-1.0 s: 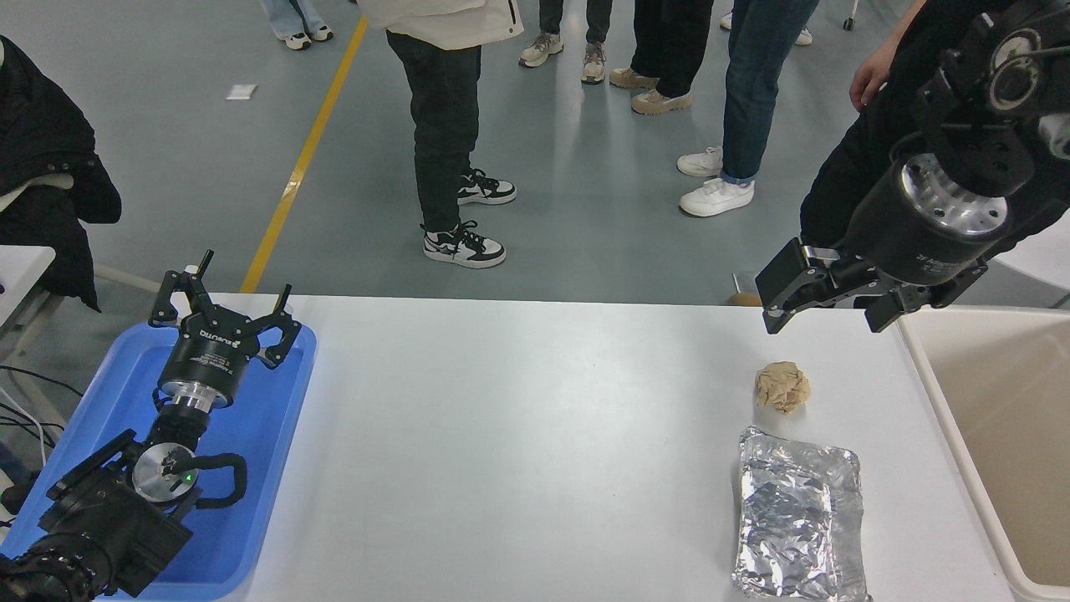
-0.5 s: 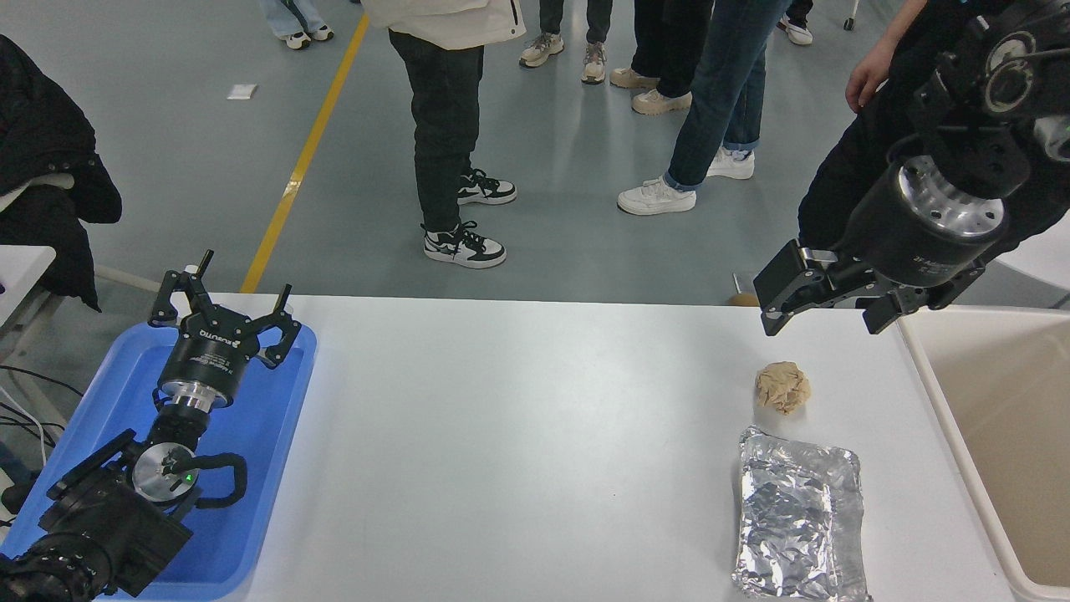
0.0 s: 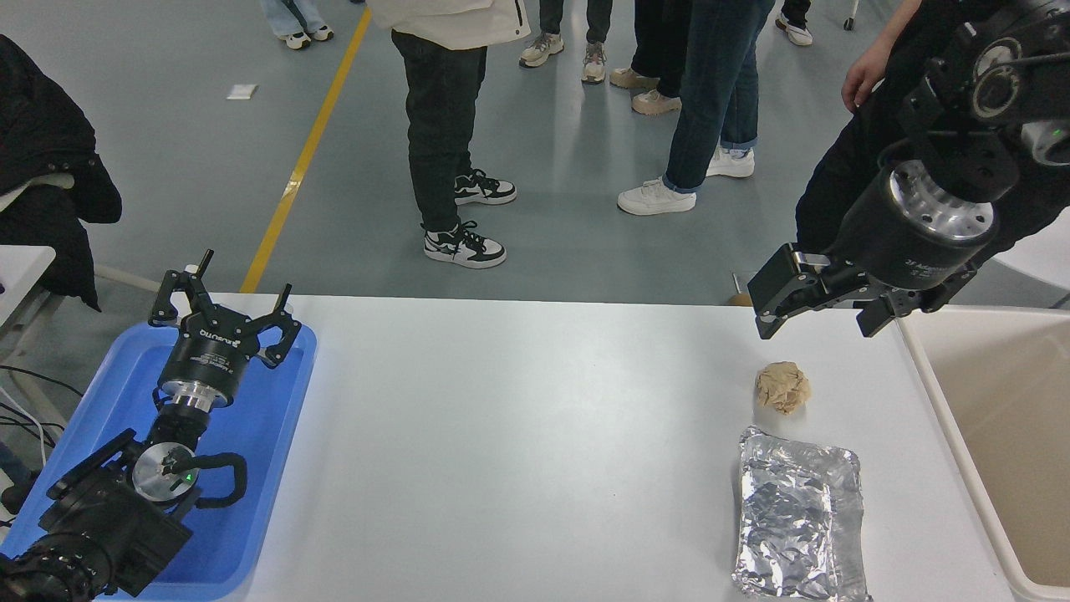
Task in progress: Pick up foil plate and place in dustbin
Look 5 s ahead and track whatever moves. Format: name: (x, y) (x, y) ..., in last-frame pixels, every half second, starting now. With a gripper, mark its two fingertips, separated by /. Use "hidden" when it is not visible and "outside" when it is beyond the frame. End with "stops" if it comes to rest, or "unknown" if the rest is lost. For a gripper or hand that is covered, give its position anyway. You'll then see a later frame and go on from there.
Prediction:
silver foil plate: (799, 517) (799, 517) (799, 517) (799, 517) (799, 517) (799, 517) (799, 517) (799, 517) (799, 517) (812, 514) (849, 466)
robot's right gripper: (771, 327)/(865, 327) (778, 331)/(871, 333) (798, 315)/(892, 320) (841, 320)/(938, 330) (880, 364)/(976, 369) (902, 436)/(992, 443) (861, 496)/(942, 509) (831, 518)/(908, 536) (834, 532)/(848, 535) (865, 528)/(865, 528) (905, 477)/(905, 477)

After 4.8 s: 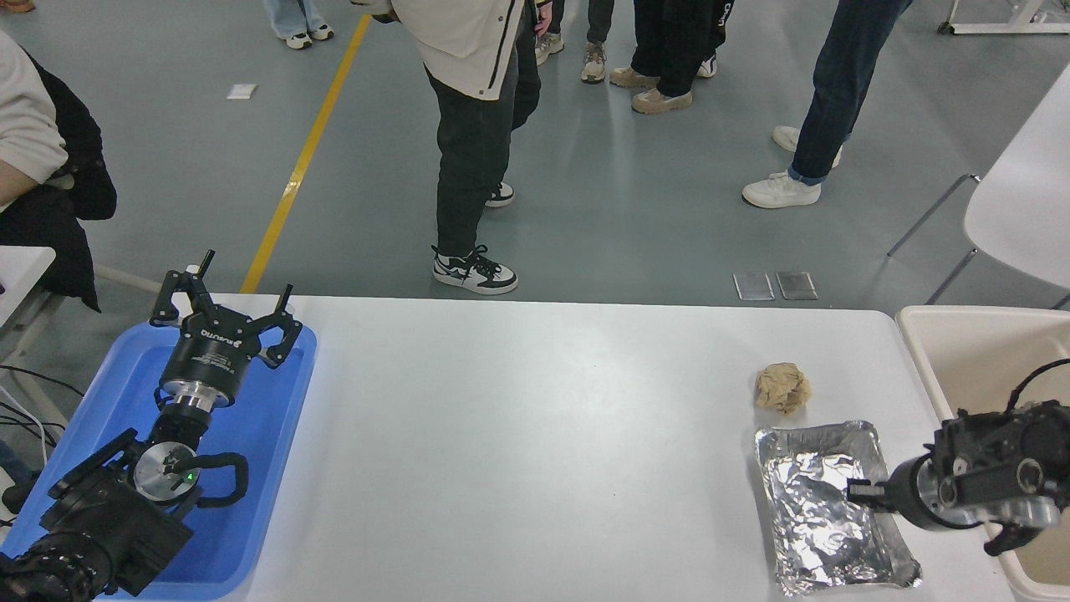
silver foil plate: (833, 508) (876, 394) (911, 304) (940, 263) (1025, 284) (1068, 340) (1068, 395) (1068, 435) hidden hidden hidden
robot's right gripper: (885, 504)/(885, 504) (941, 392)/(941, 392) (980, 276)/(980, 276) (994, 244)/(994, 244) outside outside outside outside outside (891, 208)/(962, 236) (787, 222)/(865, 236)

